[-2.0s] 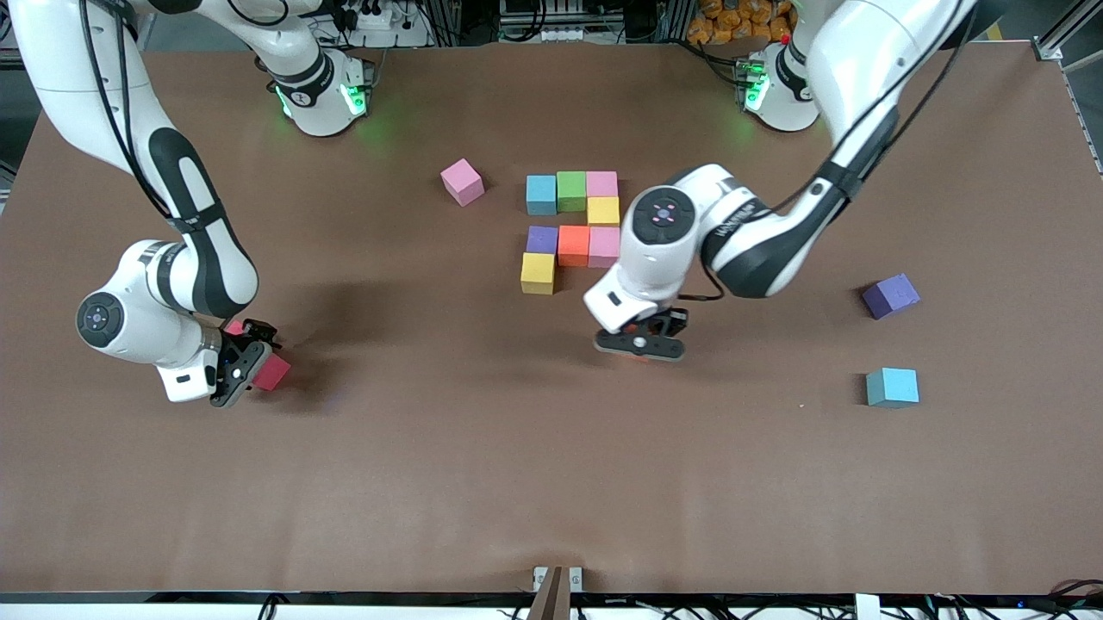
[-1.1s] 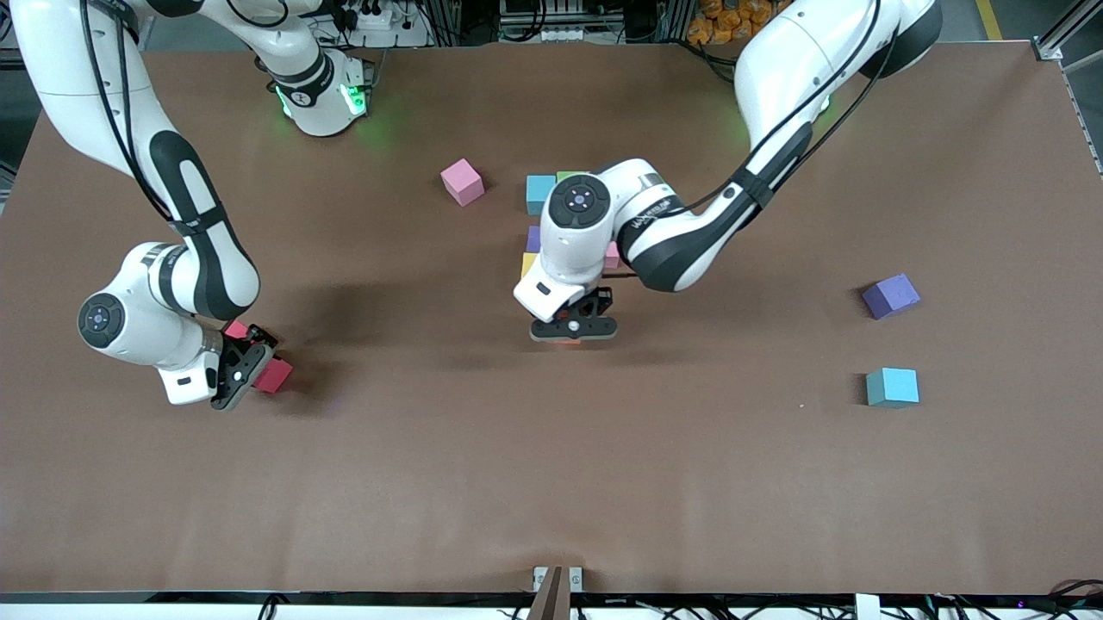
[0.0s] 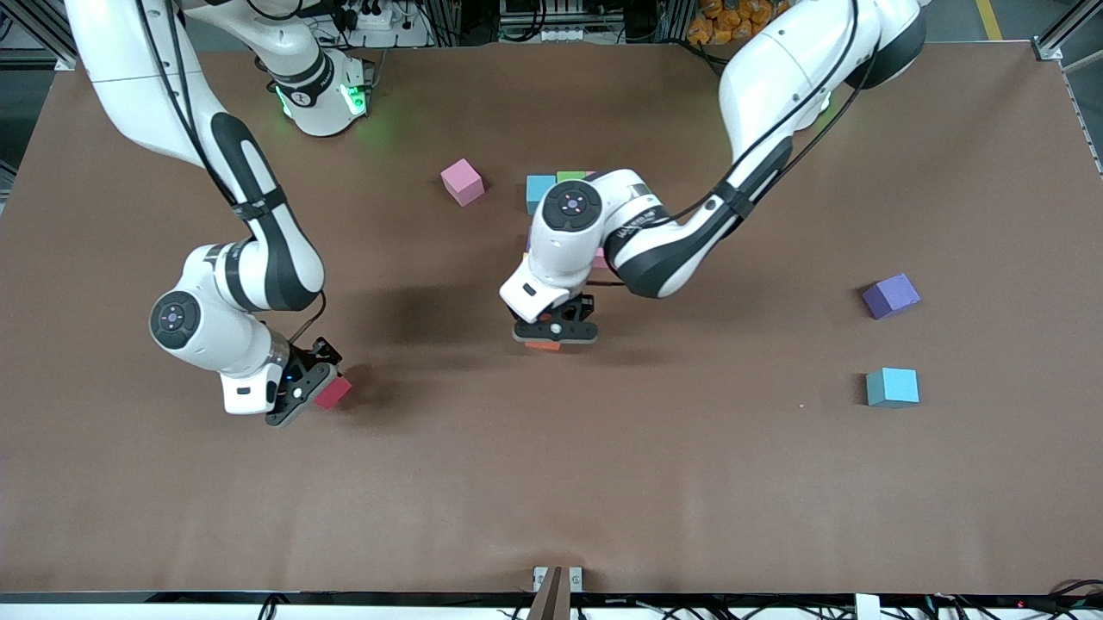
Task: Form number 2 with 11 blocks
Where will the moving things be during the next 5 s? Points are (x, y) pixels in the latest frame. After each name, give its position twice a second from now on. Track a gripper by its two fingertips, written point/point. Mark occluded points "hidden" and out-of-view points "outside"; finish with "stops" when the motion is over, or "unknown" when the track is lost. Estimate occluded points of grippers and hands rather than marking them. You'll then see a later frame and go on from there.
orange block: (545, 331) (538, 322) (539, 319) (541, 316) (541, 315) (541, 315) (543, 311) (540, 306) stops
robot's left gripper: (532, 325)/(558, 326) (524, 316)/(550, 318) (522, 310)/(547, 312) (524, 309)/(549, 309) (528, 312)/(553, 312) (531, 310)/(555, 309) (531, 306)/(555, 303) stops

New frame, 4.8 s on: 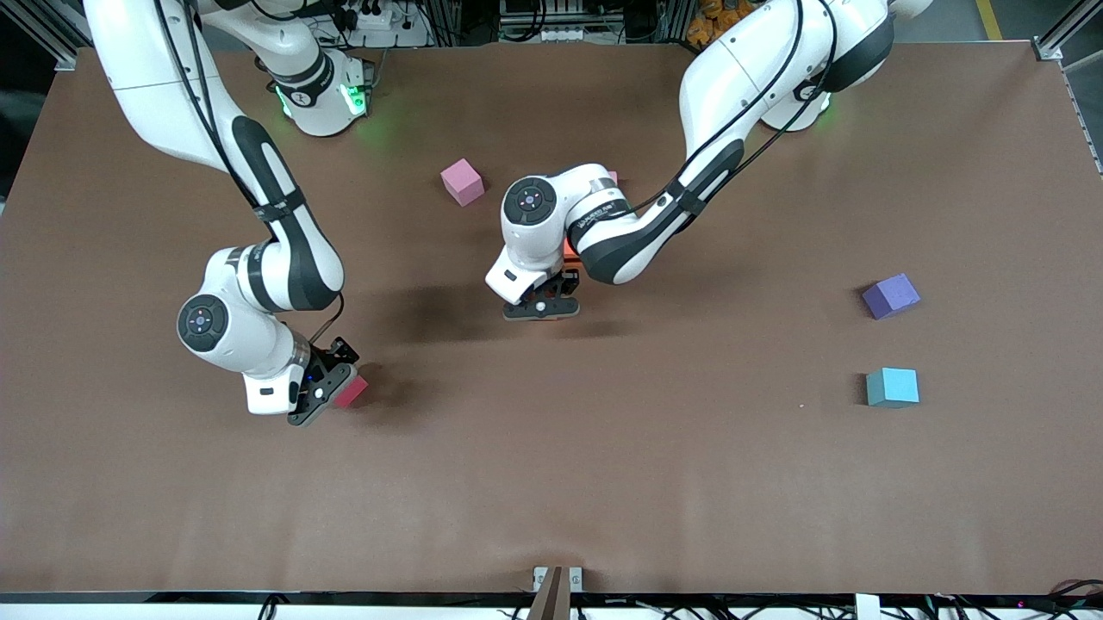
red block: (346, 387) (346, 387) (346, 387) (346, 387) (346, 387) (348, 389) (396, 382) hidden (546, 317) (582, 296) (578, 300)
robot's left gripper: (529, 300)/(553, 297) (529, 300)/(553, 298) (526, 302)/(550, 300) (523, 300)/(552, 299) (517, 301)/(561, 298) (530, 318)/(577, 312) (622, 345)/(673, 326) (754, 333)/(812, 311) (873, 331)/(932, 312) (859, 324)/(910, 306) (875, 311)/(921, 290)
robot's right gripper: (330, 396)/(352, 373) (330, 395)/(352, 373) (330, 396)/(352, 373) (330, 396)/(352, 373) (330, 396)/(352, 373) (332, 397)/(354, 375) (388, 392)/(406, 365) (468, 358)/(479, 329) (545, 325)/(551, 295) (578, 305)/(584, 277) (576, 312)/(581, 285)

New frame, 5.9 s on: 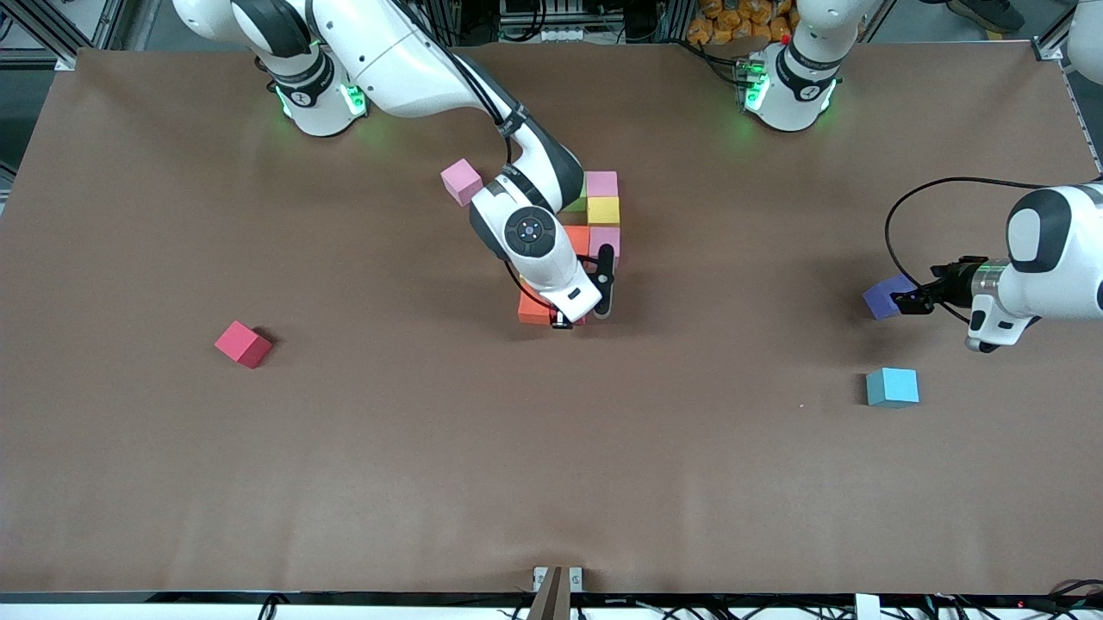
purple block: (891, 296) (891, 296) (891, 296) (891, 296) (891, 296) (889, 297) (886, 300) (883, 302) (878, 306) (873, 309) (852, 324)
robot's left gripper: (896, 298)/(933, 272) (891, 295)/(926, 271) (889, 296)/(922, 272) (887, 297)/(920, 272) (884, 298)/(917, 274) (881, 298)/(914, 275) (867, 305)/(899, 282) (863, 306)/(894, 283) (863, 305)/(886, 289) (861, 306)/(883, 293) (845, 317)/(869, 307)
robot's right gripper: (570, 318)/(573, 292) (567, 319)/(569, 293) (565, 324)/(570, 288) (564, 325)/(571, 282) (558, 314)/(565, 269) (449, 359)/(470, 310) (303, 393)/(338, 350) (161, 388)/(212, 352) (81, 312)/(146, 299) (35, 222)/(107, 224) (27, 201)/(102, 204)

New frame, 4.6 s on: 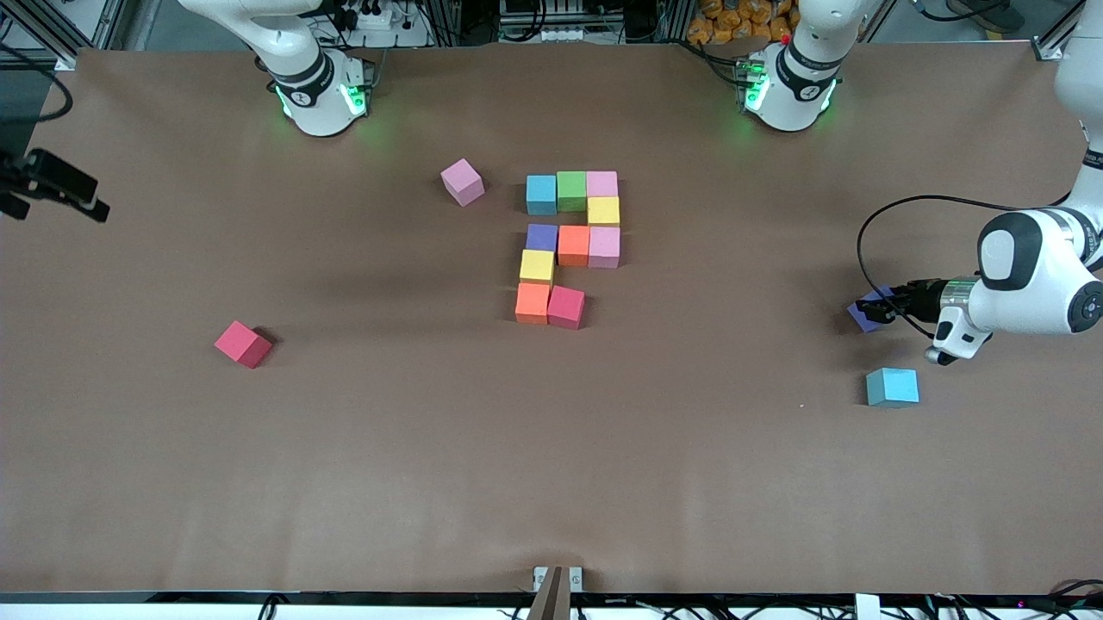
purple block: (872, 310) (845, 327) (767, 327) (674, 309) (624, 297) (612, 301) (608, 302) (606, 304) (605, 305) stops
robot's left gripper: (860, 306)/(881, 294) (839, 318)/(864, 309) (749, 320)/(783, 324) (654, 281)/(684, 297) (623, 270)/(644, 294) (619, 272)/(635, 297) (624, 284)/(632, 312) (610, 286)/(612, 313) (613, 289)/(615, 317) (617, 293)/(618, 320) (624, 300)/(625, 327)
robot's right gripper: (32, 213)/(106, 215) (27, 202)/(102, 206) (22, 207)/(97, 212) (19, 218)/(94, 224) (17, 220)/(93, 225) (15, 229)/(90, 234) stops

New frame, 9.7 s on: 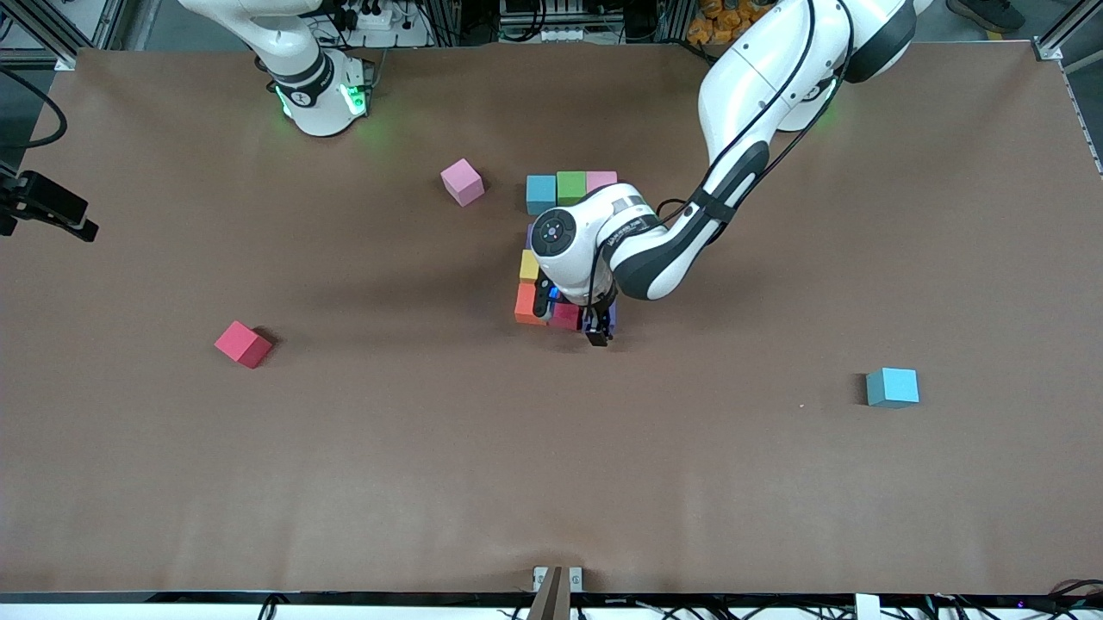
robot's left gripper: (612, 295)/(608, 336) (612, 299)/(608, 341) (610, 299)/(605, 341) (610, 299)/(605, 341) (610, 295)/(607, 338) (612, 292)/(610, 335) (613, 287)/(613, 330) (619, 284)/(619, 328) (615, 279)/(617, 324) (643, 293)/(651, 343) (736, 289)/(765, 343)

